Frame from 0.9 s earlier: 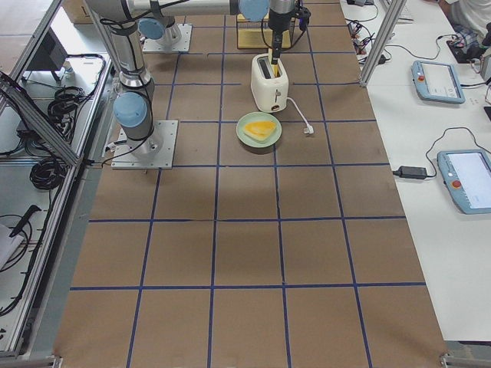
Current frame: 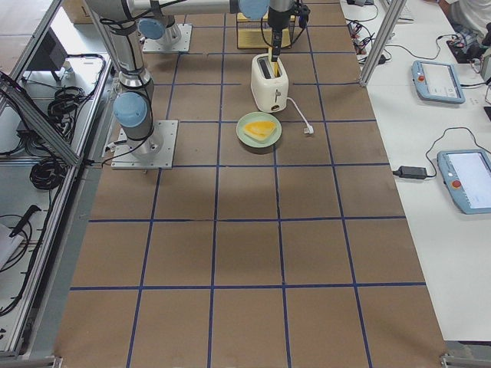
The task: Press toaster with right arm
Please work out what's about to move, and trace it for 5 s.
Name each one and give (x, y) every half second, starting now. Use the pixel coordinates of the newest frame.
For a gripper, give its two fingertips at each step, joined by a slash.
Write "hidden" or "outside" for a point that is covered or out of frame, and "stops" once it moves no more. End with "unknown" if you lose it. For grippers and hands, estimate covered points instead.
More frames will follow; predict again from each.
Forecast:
black robot gripper: (274, 62)/(274, 61) (274, 64)/(273, 62) (273, 65)/(272, 63) (275, 68)/(273, 67) (282, 76)/(280, 75) (283, 84)/(281, 83) (282, 91)/(280, 90) (280, 96)/(278, 95) (279, 99)/(277, 98) (279, 102)/(276, 101) (278, 103)/(276, 102)

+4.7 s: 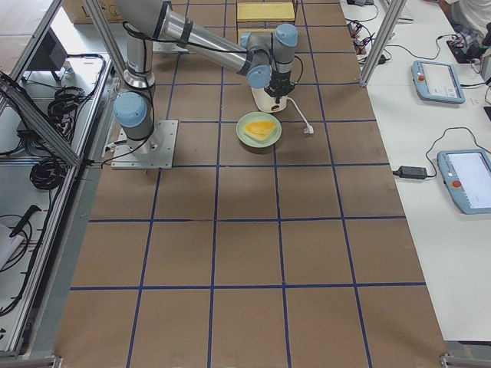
black robot gripper: (278, 103)/(276, 102) (278, 104)/(276, 103) (278, 105)/(276, 104) (279, 99)/(277, 98) (281, 88)/(279, 87) (280, 74)/(278, 74) (279, 63)/(277, 62) (278, 62)/(277, 61) (276, 64)/(275, 62) stops

